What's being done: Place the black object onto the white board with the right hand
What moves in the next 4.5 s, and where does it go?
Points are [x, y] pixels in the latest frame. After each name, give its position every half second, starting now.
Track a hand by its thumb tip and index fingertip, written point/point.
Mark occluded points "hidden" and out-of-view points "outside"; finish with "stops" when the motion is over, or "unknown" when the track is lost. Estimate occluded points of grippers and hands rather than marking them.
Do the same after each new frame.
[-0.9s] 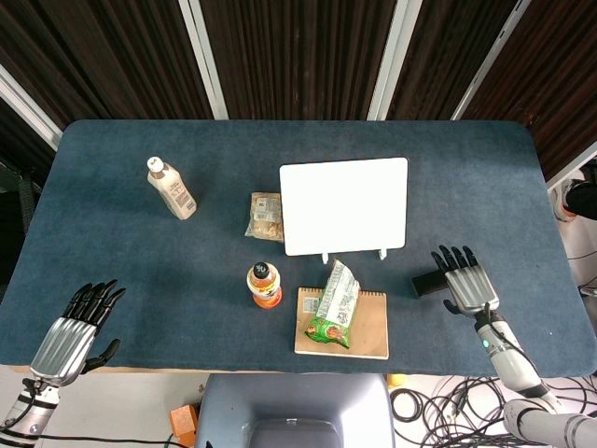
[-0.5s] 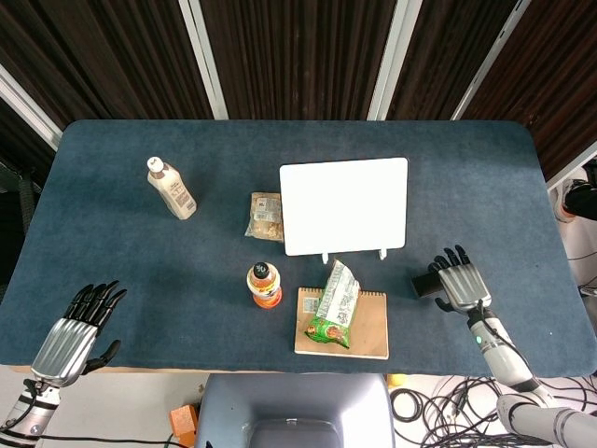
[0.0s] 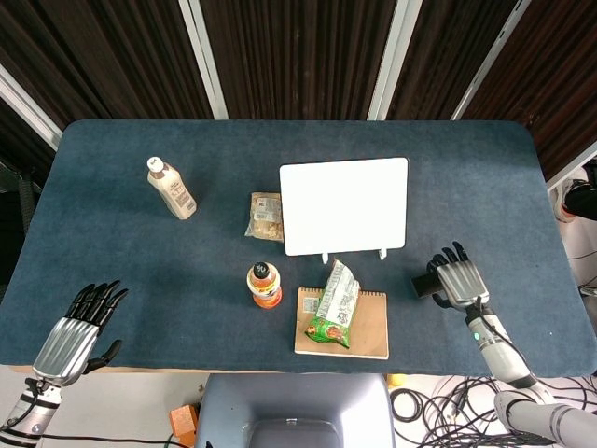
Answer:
black rectangular eraser: [435, 281] [429, 272] [402, 235] [378, 207] [379, 203] [384, 205] [386, 206] stops
left robot hand: [120, 341]/[127, 289] [122, 340]/[129, 289] [124, 339]/[132, 289] [126, 340]/[135, 289] [129, 342]/[140, 293] [131, 343]/[143, 294] [128, 343]/[140, 293] [128, 343]/[140, 293] [127, 343]/[139, 292] [122, 340]/[132, 289]
right robot hand: [434, 294]/[429, 266] [427, 285]/[424, 257] [398, 250]/[392, 227] [370, 222]/[359, 206] [370, 218]/[360, 200] [376, 219]/[365, 201] [378, 220]/[367, 202] [378, 220]/[365, 180] [378, 222]/[365, 183] [402, 252]/[391, 209]

